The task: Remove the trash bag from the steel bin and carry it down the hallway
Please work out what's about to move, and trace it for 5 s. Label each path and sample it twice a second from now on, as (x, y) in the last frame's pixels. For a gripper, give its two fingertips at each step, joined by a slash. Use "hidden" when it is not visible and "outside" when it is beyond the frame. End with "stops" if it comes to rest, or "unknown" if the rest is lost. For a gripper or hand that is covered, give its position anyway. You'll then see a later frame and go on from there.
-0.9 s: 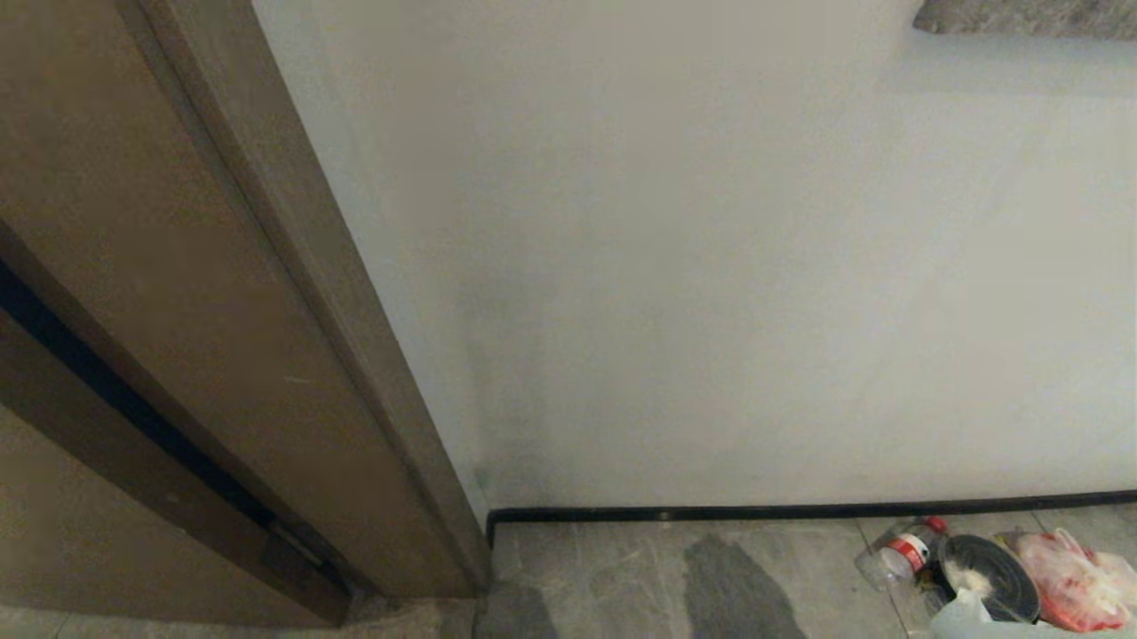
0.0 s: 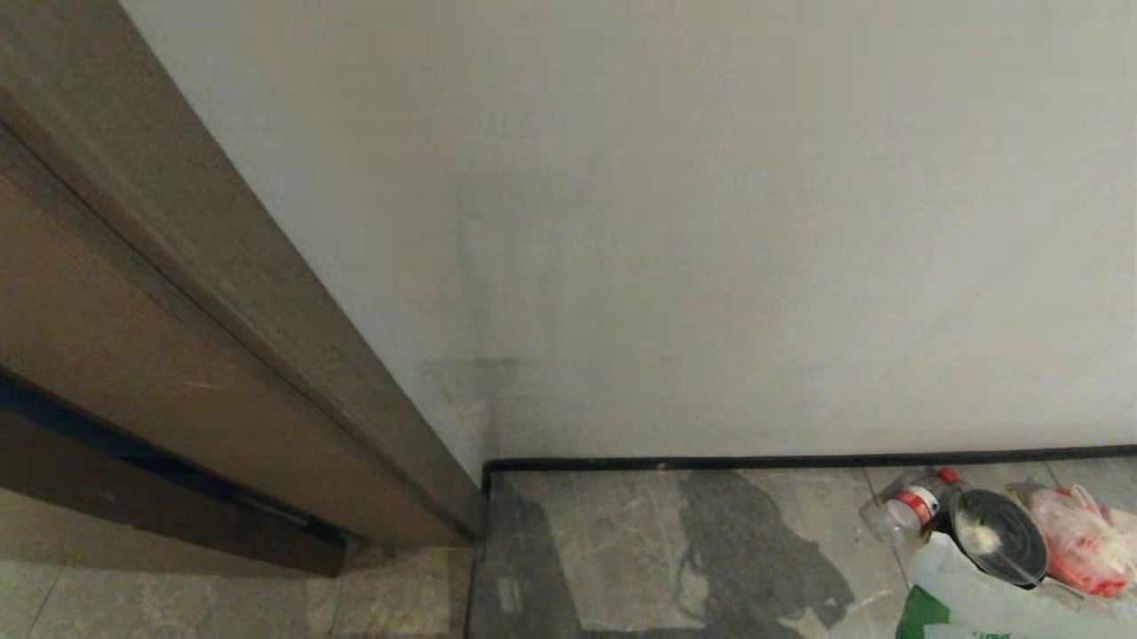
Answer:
white plastic bag with green print: (1016, 637) (1036, 636) (1030, 595) (962, 518) (855, 505) (758, 514) (741, 515) stops
robot's right gripper: outside outside outside (1040, 447)/(1042, 446) (934, 425)/(939, 423) (867, 435)/(918, 408) (953, 446)/(1008, 434) outside outside outside outside

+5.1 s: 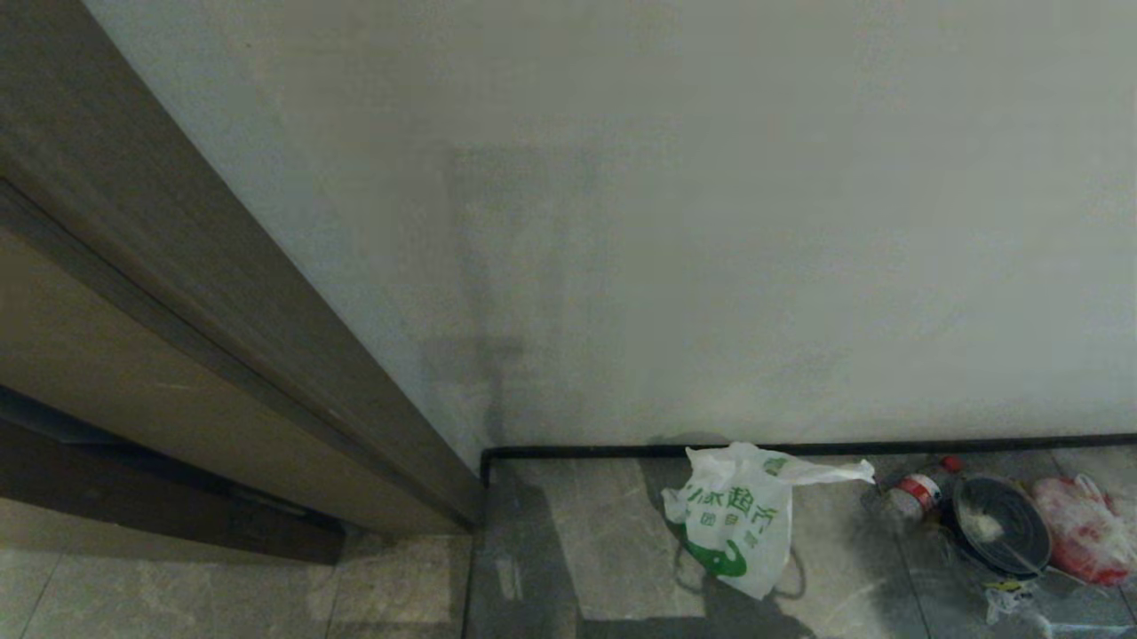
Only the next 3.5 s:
white plastic bag with green print: (741, 515) (741, 515) (741, 518) (737, 535) (734, 556) (732, 579) (732, 603) (732, 607)

